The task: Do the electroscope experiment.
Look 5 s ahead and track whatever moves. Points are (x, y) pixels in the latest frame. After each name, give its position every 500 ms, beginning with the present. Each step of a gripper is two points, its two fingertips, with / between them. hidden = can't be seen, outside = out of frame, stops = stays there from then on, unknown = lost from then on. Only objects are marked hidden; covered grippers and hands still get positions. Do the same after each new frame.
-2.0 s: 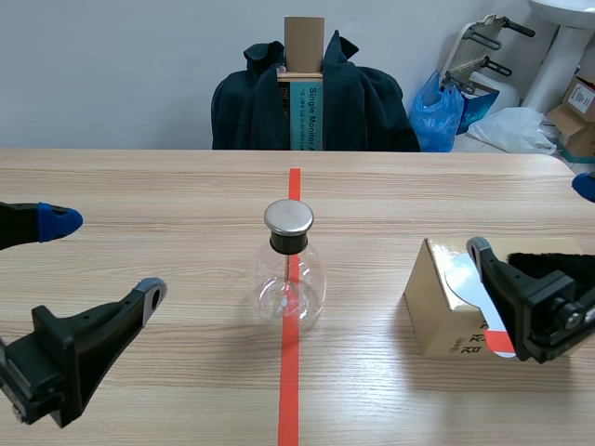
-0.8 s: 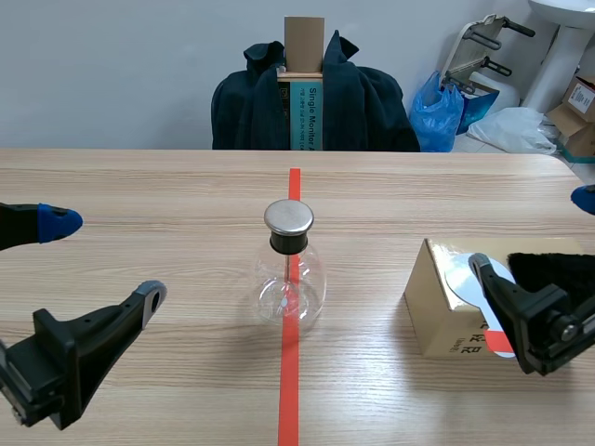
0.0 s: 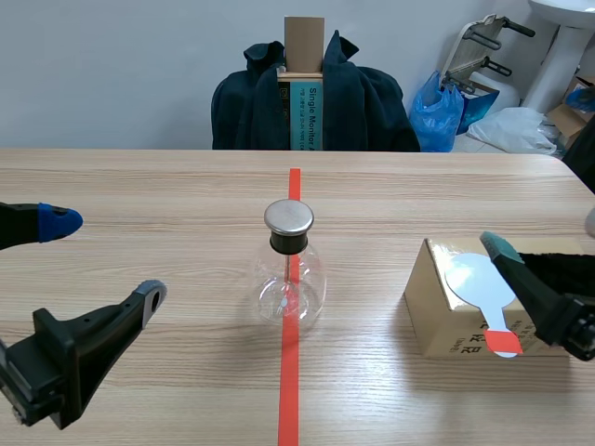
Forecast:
white plastic paddle with red tape: (485, 295) (485, 295) (485, 295) (485, 295) (485, 295) (485, 295) (485, 295) (487, 288) (490, 283) (534, 211) hidden
robot's left gripper: (75, 225)/(153, 282) (75, 225)/(153, 281) (75, 225)/(153, 281) (75, 225)/(153, 281) (75, 225)/(153, 281) (105, 247)/(118, 257) (105, 268)/(105, 268) (68, 314)/(68, 314) (107, 334)/(107, 334) (186, 318)/(186, 318) (228, 302)/(228, 302)
robot's right gripper: (489, 235)/(575, 104) (516, 234)/(573, 99) (584, 344)/outside (537, 378)/(584, 292) (480, 389)/(527, 310) (480, 352)/(529, 279) (486, 346)/(535, 273) (495, 321)/(507, 302) (506, 312)/(506, 311) (545, 259)/(546, 258) outside

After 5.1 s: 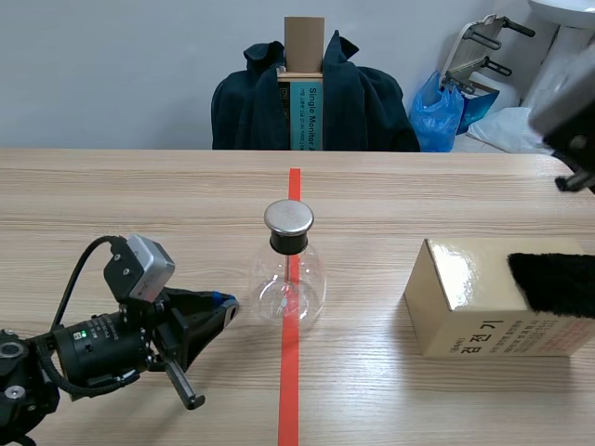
white plastic paddle with red tape: hidden hidden hidden hidden (478, 28) (386, 99) (340, 163) (351, 180) (348, 186) (319, 201) (297, 212)
robot's right gripper: outside outside outside outside (539, 34)/(540, 33) (402, 132)/(403, 131) (357, 191)/(357, 190) (361, 205)/(362, 204) (383, 199)/(383, 198) (338, 222)/(338, 221) (320, 236)/(320, 235)

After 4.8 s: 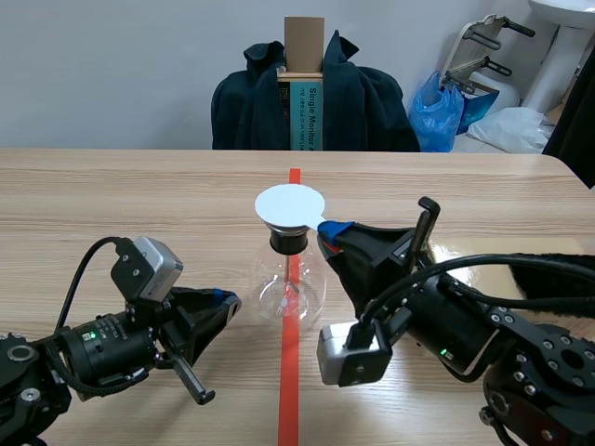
white plastic paddle with red tape: (297, 213) (297, 210) (352, 184) (347, 186) (310, 204) (299, 208) (337, 190) (373, 178) (380, 174) hidden hidden
robot's right gripper: (324, 233)/(324, 232) (324, 230)/(324, 229) (370, 203)/(371, 202) (365, 205)/(365, 204) (319, 233)/(320, 232) (319, 233)/(319, 232) (362, 206)/(362, 205) (389, 197)/(389, 196) (430, 115)/(431, 114) outside outside

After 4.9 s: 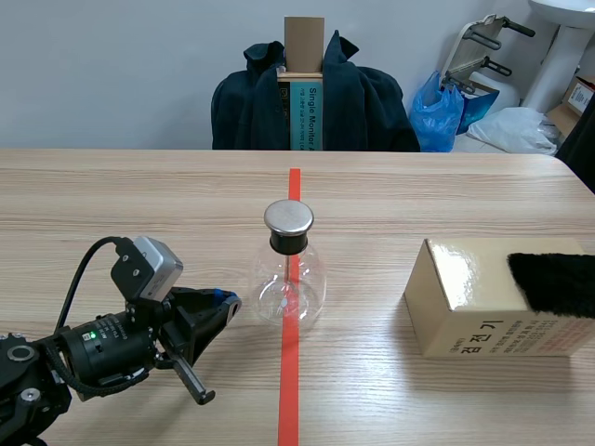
white plastic paddle with red tape: hidden hidden hidden hidden hidden (593, 242) (578, 267) (566, 287) (575, 289) (585, 288) (587, 289)
robot's left gripper: (235, 301)/(235, 301) (205, 297)/(205, 297) (135, 263)/(135, 263) (91, 272)/(104, 291) (62, 224)/(127, 320) stops
robot's right gripper: outside outside outside outside outside outside outside (590, 331)/(591, 330) outside (583, 324)/(584, 324) (583, 325)/(584, 324)

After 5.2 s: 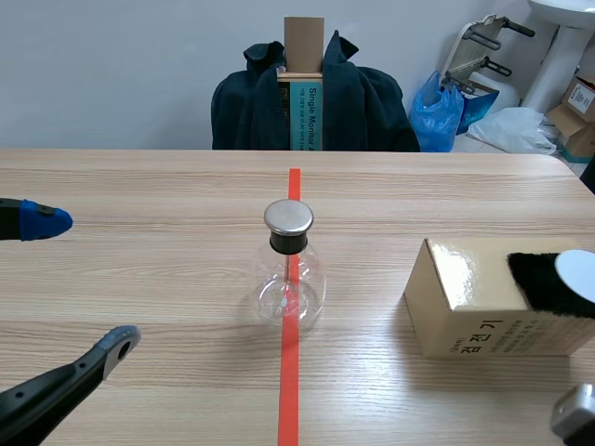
white plastic paddle with red tape: (589, 289) (557, 290) (548, 288) (558, 286) hidden hidden hidden hidden hidden (373, 102) (352, 160)
robot's left gripper: (62, 227)/(127, 322) (62, 227)/(127, 323) (92, 276)/(92, 276) (108, 298)/(108, 298) (183, 295)/(183, 295) (249, 306)/(249, 306) stops
robot's right gripper: outside (581, 328)/(582, 327) (569, 328)/(569, 327) (589, 324)/(589, 324) outside outside outside outside outside (386, 125)/(386, 124) (368, 176)/(369, 175)

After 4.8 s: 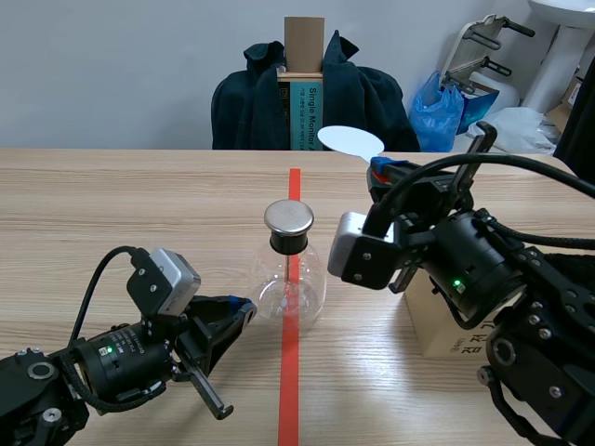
white plastic paddle with red tape: (356, 149) (346, 176) (318, 190) (299, 208) (311, 205) (357, 190) (342, 195) (311, 204) (301, 207) (304, 206) (346, 190)
robot's right gripper: (373, 166)/(374, 165) (365, 195)/(366, 194) (339, 209)/(339, 208) (323, 233)/(323, 232) (332, 225)/(333, 224) (376, 206)/(377, 205) (382, 205)/(382, 204) (336, 221)/(337, 220) (322, 230)/(322, 229) (323, 230)/(323, 228) (370, 205)/(370, 204)

